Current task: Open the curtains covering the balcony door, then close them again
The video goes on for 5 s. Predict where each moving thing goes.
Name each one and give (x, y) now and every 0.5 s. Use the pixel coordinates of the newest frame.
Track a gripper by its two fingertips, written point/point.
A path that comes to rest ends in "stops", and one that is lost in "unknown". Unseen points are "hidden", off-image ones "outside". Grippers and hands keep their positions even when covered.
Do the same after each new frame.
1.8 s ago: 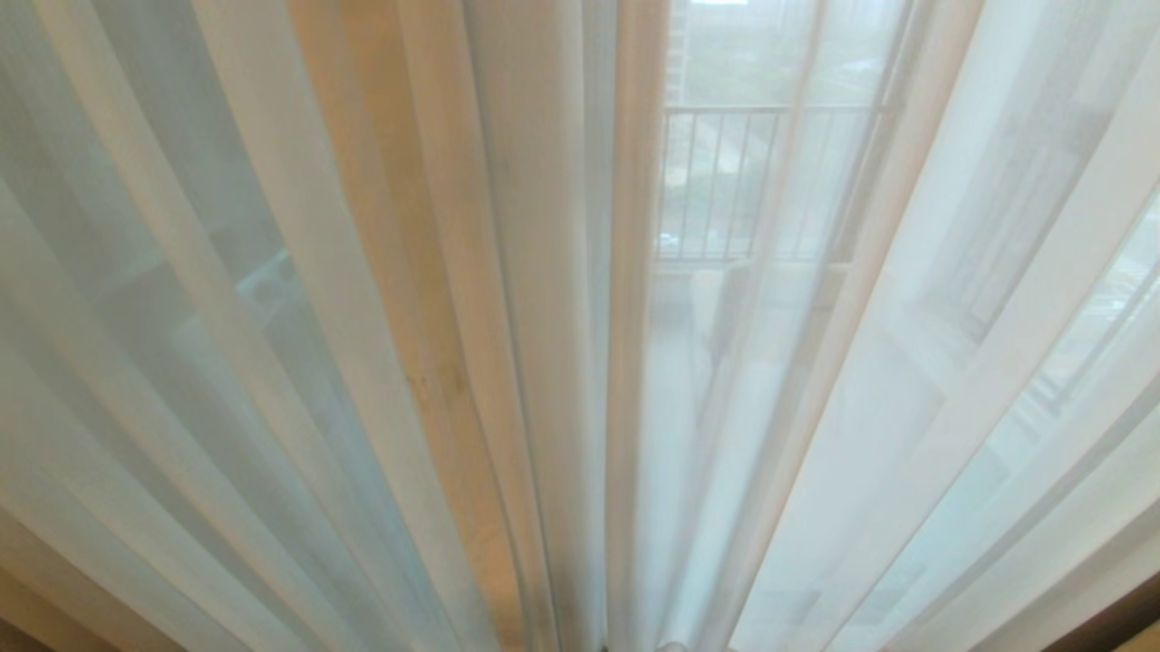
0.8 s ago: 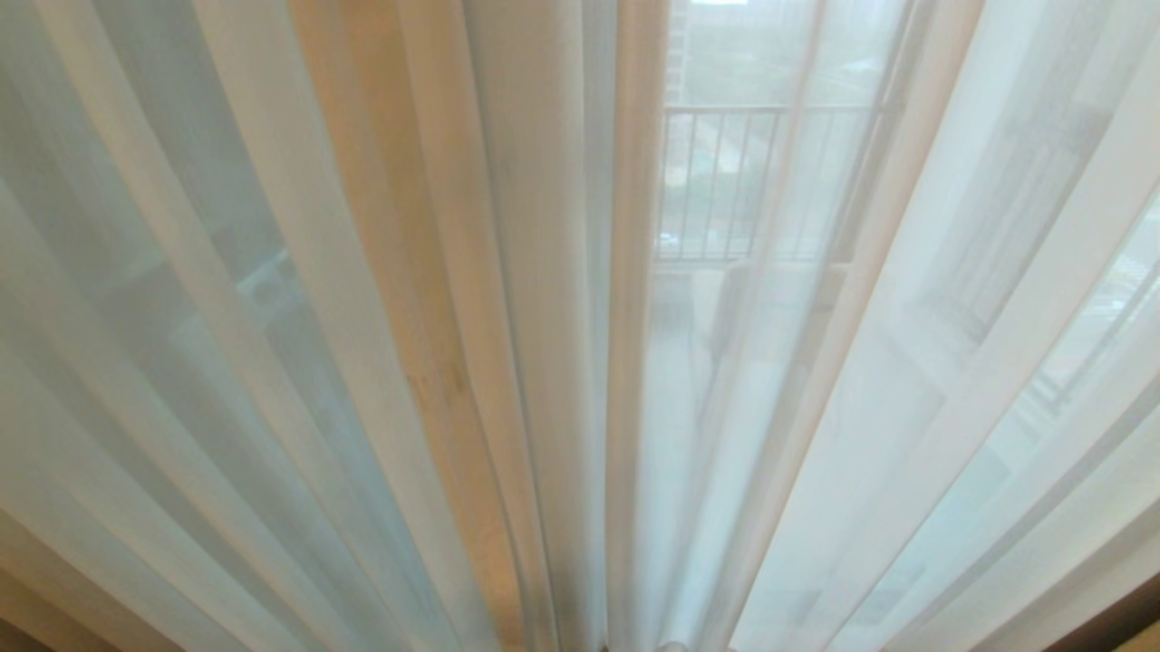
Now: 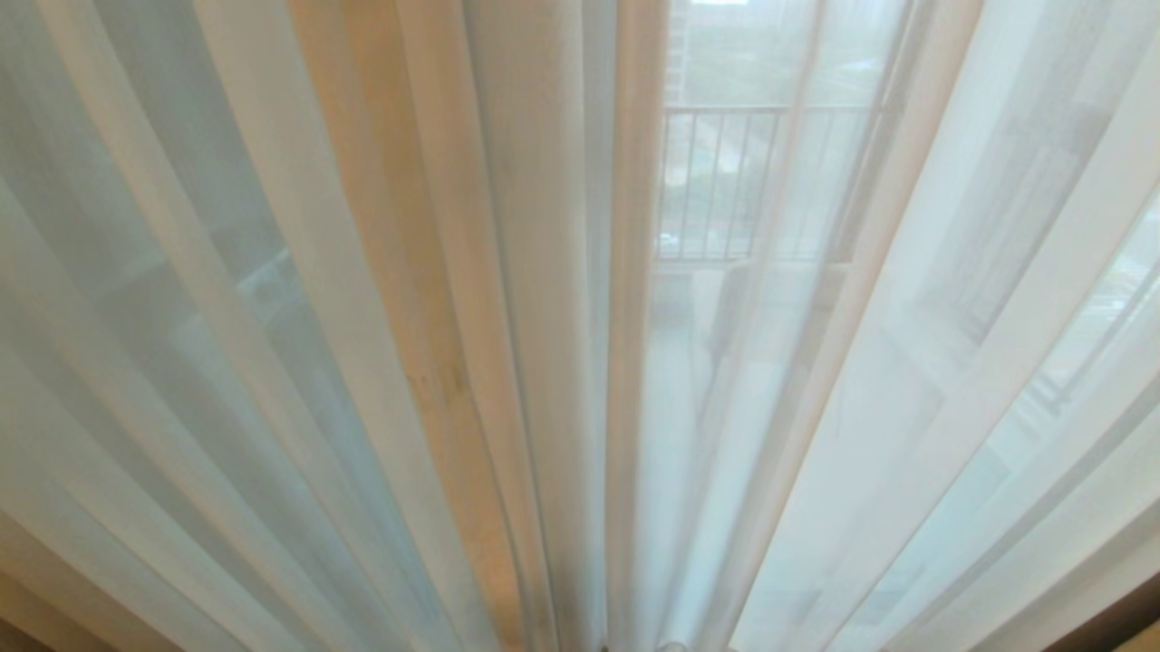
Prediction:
left gripper: outside outside (208, 618)/(205, 632) (271, 525)/(275, 542) (355, 465)/(383, 502) (381, 417)/(431, 453) (387, 367)/(454, 393) (406, 322)/(484, 334) (419, 304)/(493, 312) (439, 291)/(483, 295) (396, 280)/(428, 284)

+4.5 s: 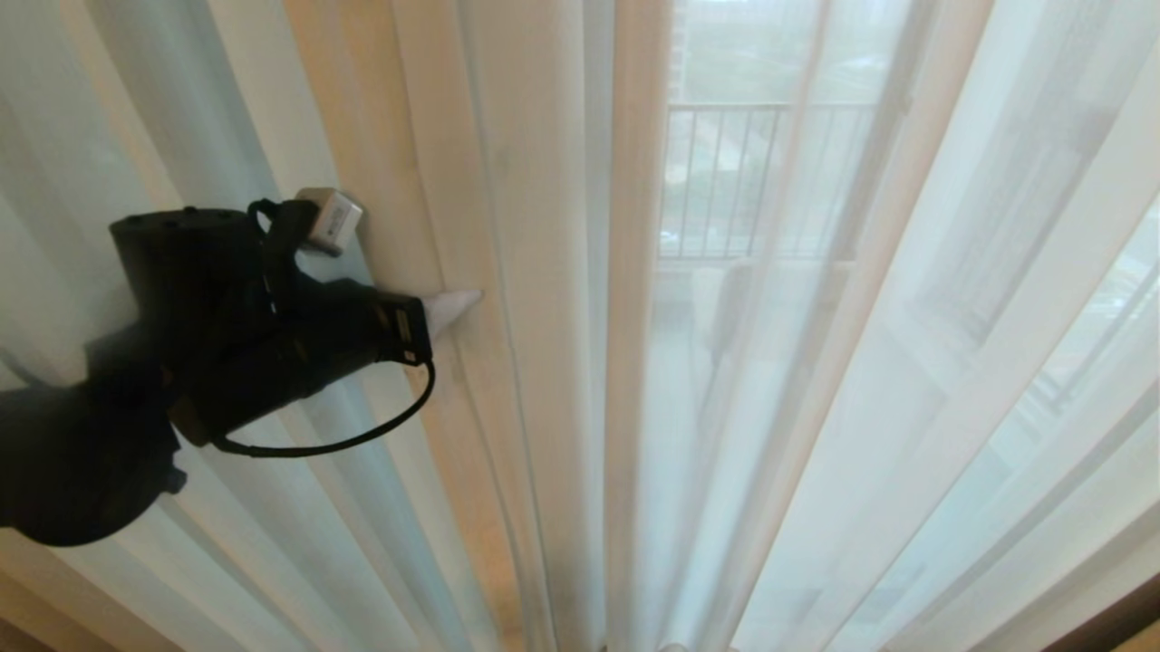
sheer white curtain: (277, 326) (257, 327) (237, 329) (213, 331) (196, 333) (187, 333) (184, 334) (183, 335) (182, 335) (190, 334) (208, 331)
left gripper: (440, 290)/(482, 293) (393, 279)/(425, 284) (346, 269)/(367, 274) (291, 261)/(303, 266) (235, 271)/(248, 276) (186, 272)/(199, 277) (147, 286)/(159, 291) (117, 295)/(130, 300) (115, 293)/(128, 298) (126, 290)/(139, 296) (151, 288)/(164, 293)

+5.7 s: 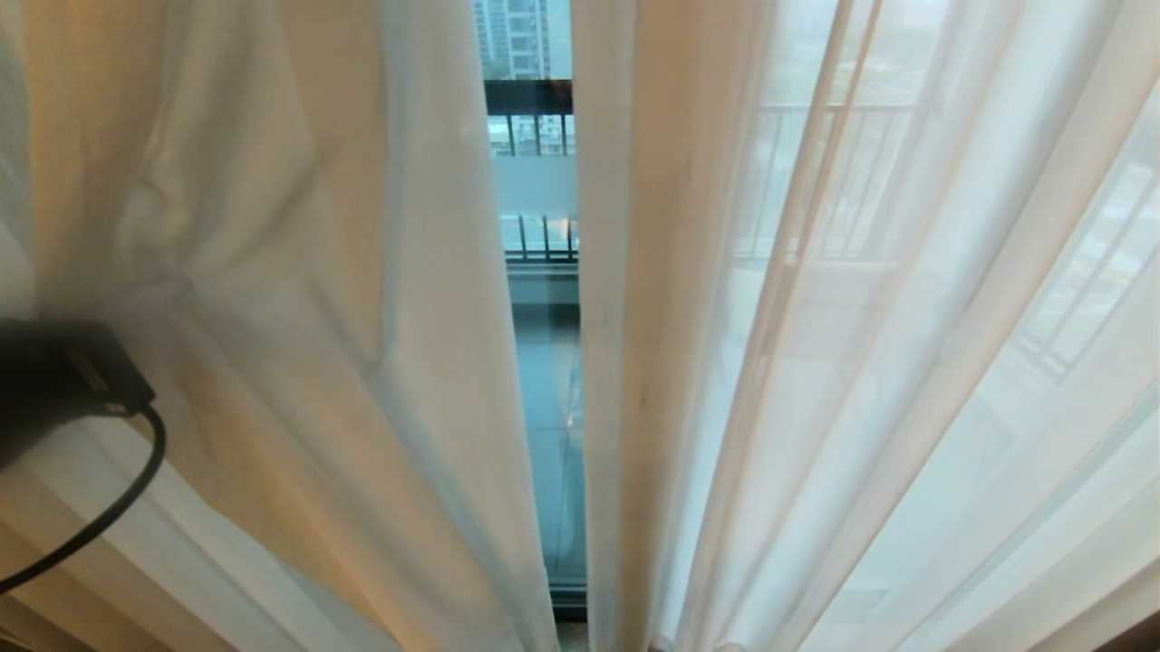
sheer white curtain: (256, 326) (298, 322) (315, 317) (337, 315) (358, 312) (373, 310) (370, 307) (355, 304) (351, 304) (345, 305) (322, 309)
left gripper: (178, 284)/(190, 290) (183, 284)/(196, 290) (185, 284)/(198, 290) (187, 284)/(200, 290) (189, 284)/(202, 290) (189, 284)/(202, 289) (186, 281)/(198, 287) (176, 253)/(189, 260) (134, 213)/(147, 220) (9, 170)/(22, 179) outside

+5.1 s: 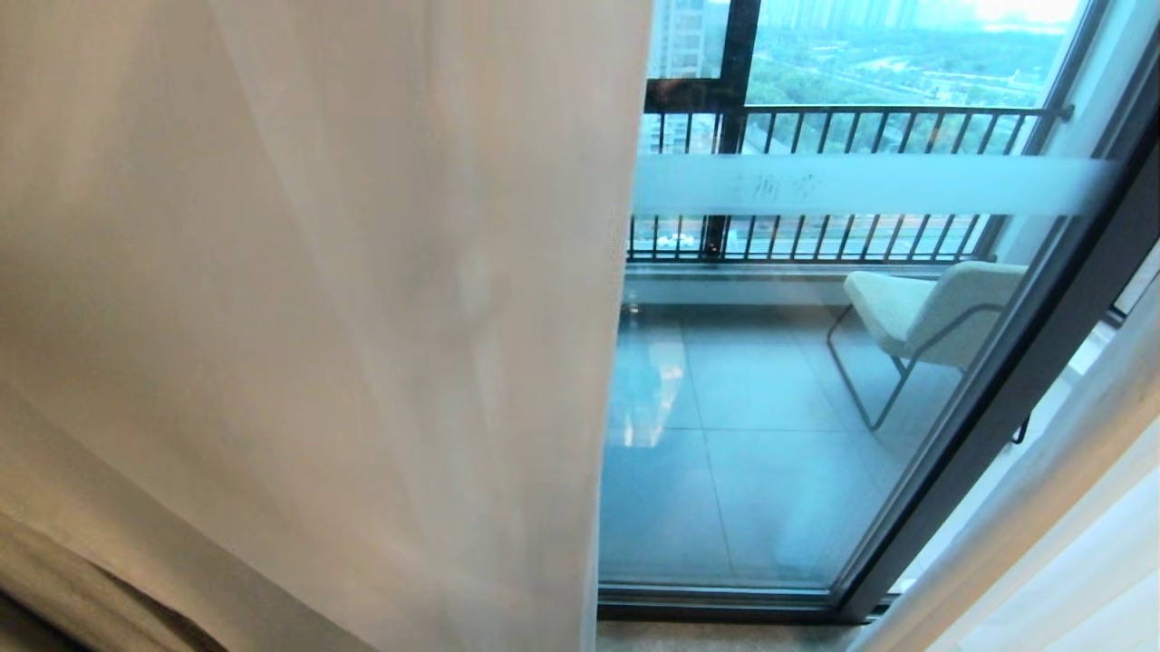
sheer white curtain: (315, 310) (266, 327) (214, 349) (168, 386) (127, 431) (125, 431) (123, 431) (127, 429) (127, 428) (128, 422) (131, 416)

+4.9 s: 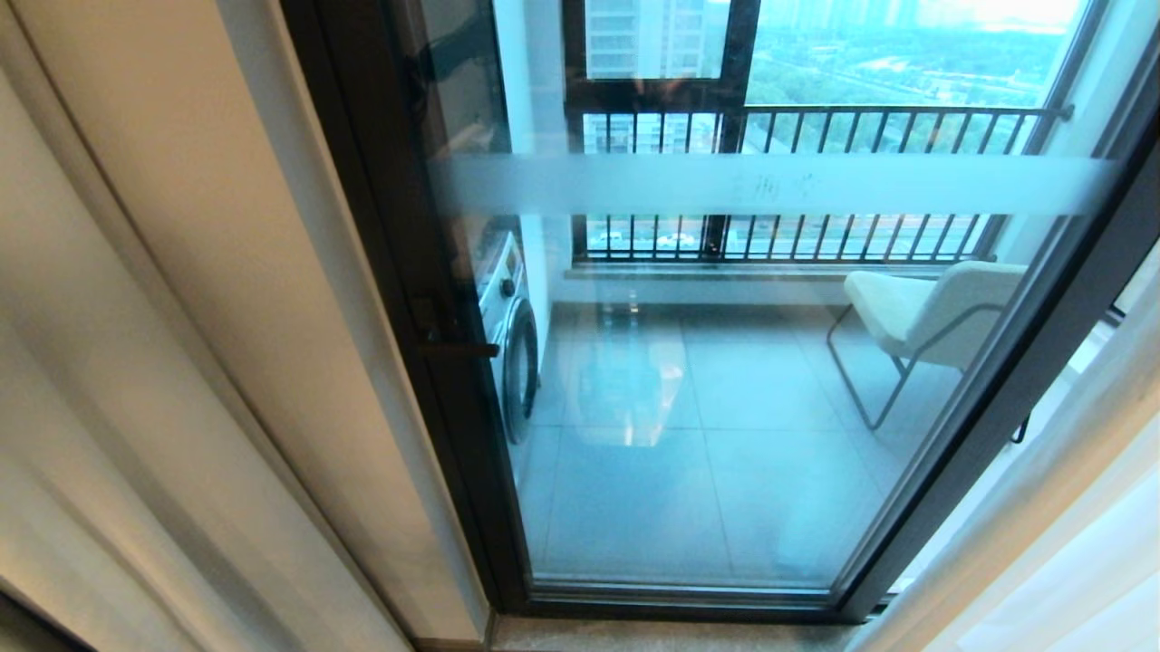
left gripper: outside outside outside outside (110, 567)/(119, 580) (103, 643)/(112, 648) outside outside outside outside outside

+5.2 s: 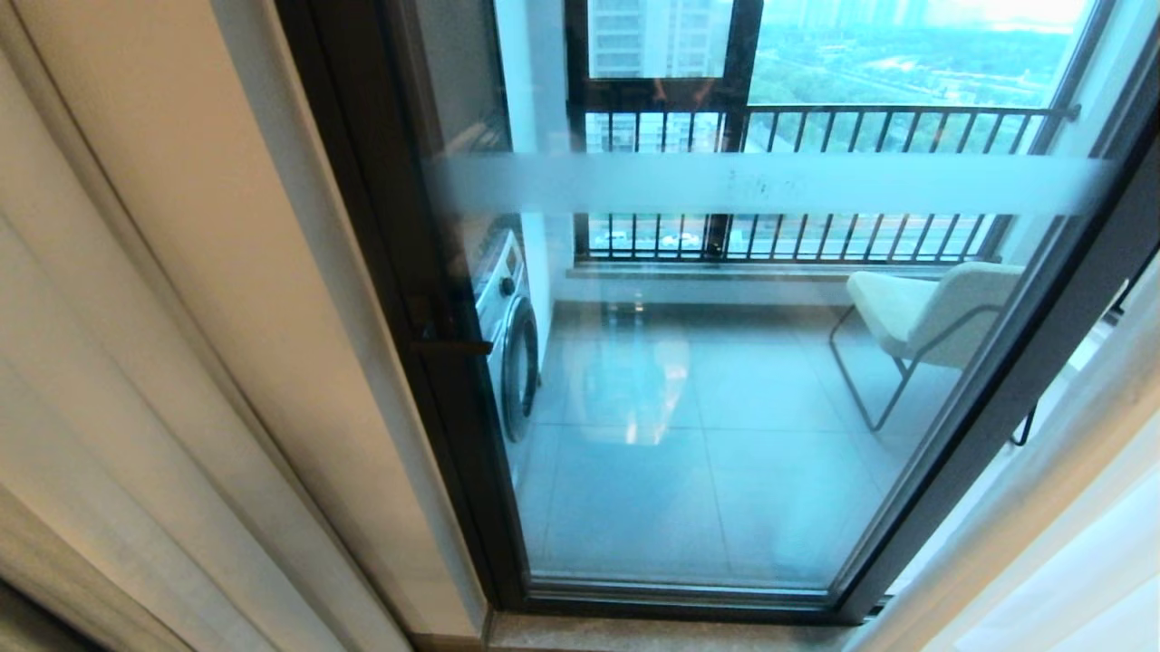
sheer white curtain: (130, 418) (122, 459) (111, 493) (102, 517) stops
right gripper: outside outside outside outside outside outside outside outside outside (1120, 505)/(1124, 491) (1058, 496)/(1062, 484)

